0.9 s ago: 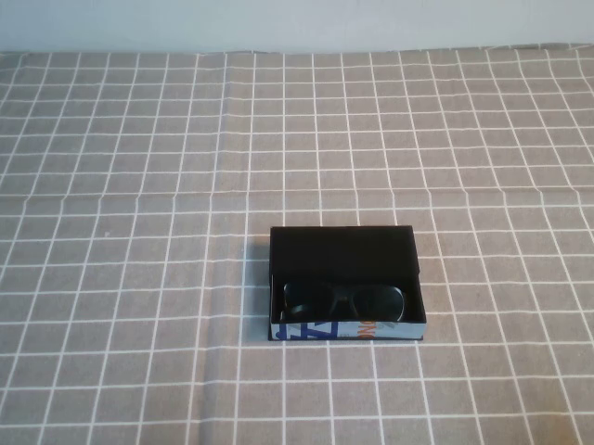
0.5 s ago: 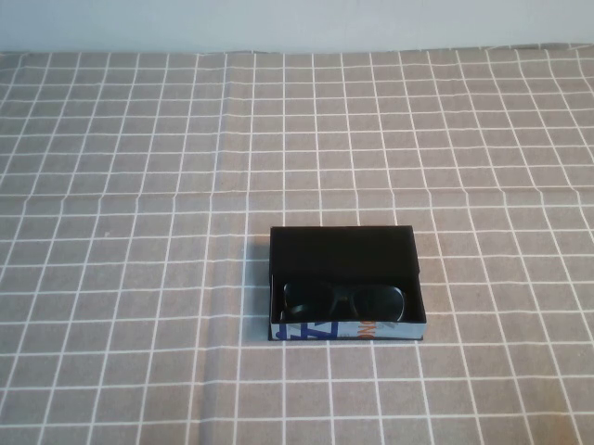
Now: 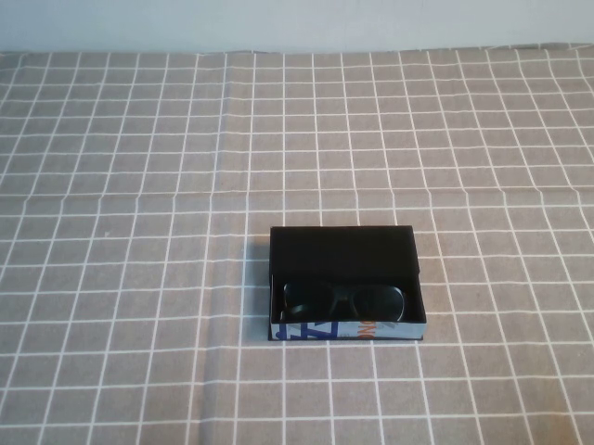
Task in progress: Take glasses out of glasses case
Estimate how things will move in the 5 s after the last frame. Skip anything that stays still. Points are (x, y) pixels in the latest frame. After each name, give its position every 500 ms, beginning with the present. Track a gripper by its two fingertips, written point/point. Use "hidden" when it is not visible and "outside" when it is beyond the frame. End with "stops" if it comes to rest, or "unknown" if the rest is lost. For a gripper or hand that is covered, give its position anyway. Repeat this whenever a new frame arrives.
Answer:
black-framed glasses: (344, 302) (344, 302) (344, 302) (344, 302) (345, 303) (345, 308) (346, 311) (346, 313) (369, 312) (428, 309) (486, 307)
robot's right gripper: outside outside outside (550, 213)/(550, 213) (396, 288)/(397, 280) (353, 307)/(355, 276) (349, 312)/(351, 282) (346, 326)/(348, 297) (342, 322)/(344, 303) (344, 267)/(346, 261) (470, 264)/(478, 262)

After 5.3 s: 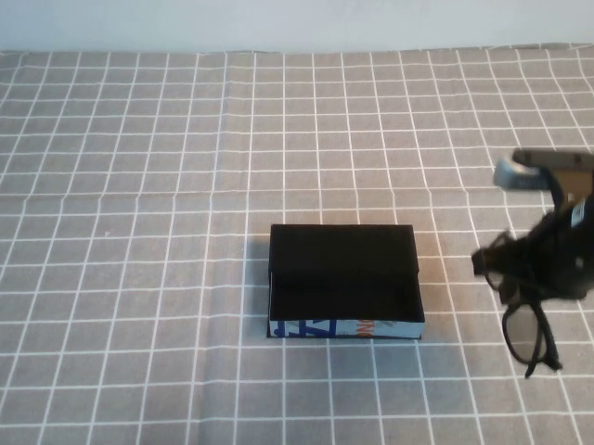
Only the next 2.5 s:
black-framed glasses: (521, 305) (511, 312) (501, 319) (494, 324) stops
robot's right gripper: (513, 294)/(520, 294) (487, 305)/(515, 307) (577, 204)/(590, 204) outside outside outside

